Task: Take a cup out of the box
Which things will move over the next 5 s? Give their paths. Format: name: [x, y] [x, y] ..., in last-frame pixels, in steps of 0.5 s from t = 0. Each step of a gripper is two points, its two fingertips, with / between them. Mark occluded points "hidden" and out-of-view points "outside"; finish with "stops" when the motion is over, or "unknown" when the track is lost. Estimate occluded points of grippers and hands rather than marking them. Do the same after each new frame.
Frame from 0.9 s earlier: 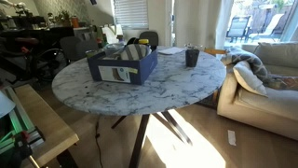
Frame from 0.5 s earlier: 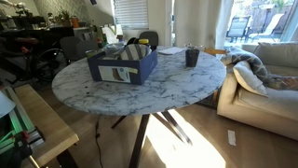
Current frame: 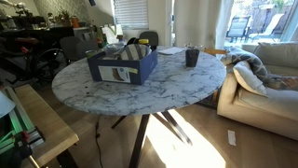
clear plastic cup: [115, 53] [115, 53] [115, 53] [115, 53] [115, 53] [115, 53] [115, 53] [115, 53] [115, 50] [115, 46] [109, 37]
gripper: outside/[95, 6] [112, 20]/[96, 22] [114, 30]/[98, 31] [113, 34]/[97, 37] [115, 35]/[99, 38] [111, 40]/[104, 42] [106, 44]/[106, 44] [109, 44]/[103, 45] [109, 46]/[105, 47] [109, 46]/[108, 46] [103, 33]/[102, 33]

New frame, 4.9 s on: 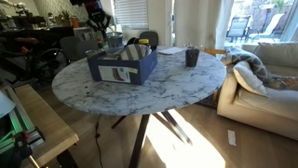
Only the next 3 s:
clear plastic cup: [115, 42] [94, 22] [81, 26] [79, 42] [88, 52] [91, 56] [91, 56]
gripper: [106, 37]/[105, 37] [87, 15]/[86, 15] [62, 11]/[61, 11] [70, 38]/[69, 38] [79, 46]/[78, 46] [87, 49]/[81, 51] [87, 34]/[74, 38]

